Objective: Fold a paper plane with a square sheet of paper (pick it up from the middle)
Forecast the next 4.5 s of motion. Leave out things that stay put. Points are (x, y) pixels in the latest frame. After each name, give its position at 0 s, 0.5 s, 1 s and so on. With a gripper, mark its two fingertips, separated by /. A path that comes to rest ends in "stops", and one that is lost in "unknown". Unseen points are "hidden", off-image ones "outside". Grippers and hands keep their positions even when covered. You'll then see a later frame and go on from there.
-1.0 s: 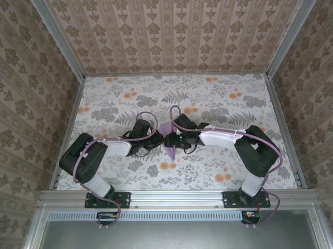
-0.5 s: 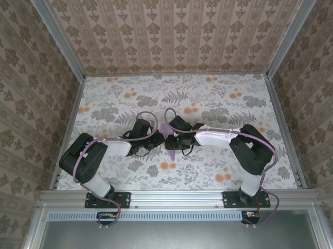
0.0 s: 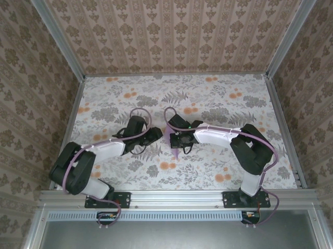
purple paper plane: (172, 139) (177, 139) (178, 139) (178, 134) (179, 120) (180, 113) stops
robot's left gripper: (156, 137)/(161, 134) (132, 136)/(147, 130) (128, 139)/(144, 132) (127, 141)/(143, 134) (126, 141)/(142, 134) (126, 142)/(142, 135) (121, 138)/(138, 131) (96, 124)/(113, 115) (90, 127)/(108, 121) (98, 122)/(116, 120)
robot's right gripper: (175, 144)/(175, 144) (181, 142)/(182, 142) (180, 144)/(183, 144) (181, 144)/(183, 144) (180, 124)/(181, 124) (180, 119)/(182, 119) (179, 119)/(183, 119) (193, 94)/(209, 97) (234, 114)/(252, 120) (229, 114)/(248, 117)

